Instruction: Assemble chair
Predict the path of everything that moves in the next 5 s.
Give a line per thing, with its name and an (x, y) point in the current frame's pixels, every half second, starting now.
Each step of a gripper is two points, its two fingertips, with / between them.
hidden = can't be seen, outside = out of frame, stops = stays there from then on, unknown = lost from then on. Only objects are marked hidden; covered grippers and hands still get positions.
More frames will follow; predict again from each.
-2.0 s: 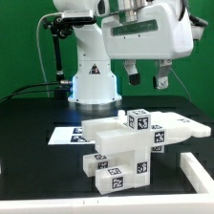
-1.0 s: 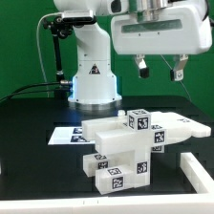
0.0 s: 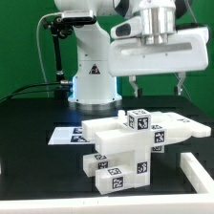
white tagged cube nut: (157, 145) (157, 145) (157, 145) (157, 145) (157, 145) (157, 145) (159, 145) (161, 145) hidden (149, 114) (134, 102)
gripper: (143, 96)/(175, 94) (142, 103)/(172, 101) (146, 118)/(174, 117) (146, 135)/(175, 135) (147, 142)/(177, 141) (147, 144)/(176, 144) (149, 144)/(173, 144) (155, 144)/(168, 144) (155, 142)/(168, 142) (149, 114)/(162, 113) (124, 103)/(138, 102)

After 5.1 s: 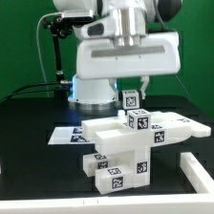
white tagged cube nut: (131, 99) (134, 94) (129, 95) (124, 98) (117, 103) (117, 107) (115, 98) (114, 94) (113, 96) (116, 102) (119, 107)
white chair assembly: (135, 146) (135, 146) (132, 146) (129, 146) (129, 146) (128, 146) stops
gripper: (122, 98)/(137, 97) (126, 95)/(141, 94) (118, 100)/(133, 100) (112, 99)/(126, 99) (108, 103)/(123, 103) (108, 109)/(124, 109) (111, 103)/(126, 102) (99, 92)/(114, 92) (104, 98)/(119, 98) (108, 104)/(122, 104) (110, 108)/(124, 109)

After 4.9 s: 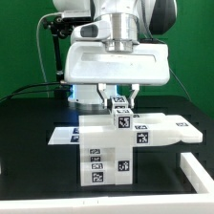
gripper: (110, 108)/(125, 108) (108, 108)/(124, 109) (99, 108)/(132, 109) (103, 102)/(137, 100) (103, 109)/(138, 106) (108, 112)/(130, 111) (112, 112)/(126, 111) (113, 111)/(126, 111) (114, 111)/(127, 112) (111, 111)/(132, 112) (106, 107)/(139, 104)

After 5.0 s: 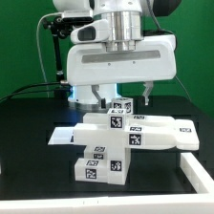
gripper: (106, 107)/(139, 104) (110, 111)/(138, 107) (115, 111)/(132, 109) (117, 110)/(131, 110) (118, 110)/(132, 110) (114, 110)/(137, 110) (107, 108)/(138, 104) (110, 108)/(133, 104) (115, 107)/(129, 105) (116, 106)/(130, 106) (110, 105)/(136, 102)

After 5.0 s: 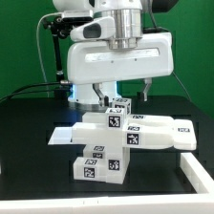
gripper: (110, 105)/(136, 102) (109, 107)/(133, 102) (113, 109)/(124, 106) (112, 108)/(125, 106) (112, 108)/(126, 107) (113, 107)/(127, 107) (115, 107)/(128, 108) (117, 107)/(127, 108) (102, 108)/(134, 107) (101, 109)/(133, 105) (108, 109)/(126, 106)

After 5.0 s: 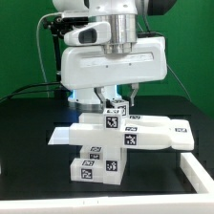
white tagged cube nut: (119, 109) (118, 109) (117, 109) (117, 109) (117, 108) (117, 109) (117, 109) (118, 109) (122, 108) (123, 108) (124, 108)
gripper: (108, 109)/(126, 106) (110, 108)/(125, 107) (111, 107)/(124, 108) (113, 107)/(124, 108) (114, 106)/(121, 109) (106, 108)/(129, 110) (105, 109)/(138, 108) (104, 113)/(137, 109) (114, 112)/(129, 111) (118, 111)/(130, 112) (121, 110)/(131, 112)

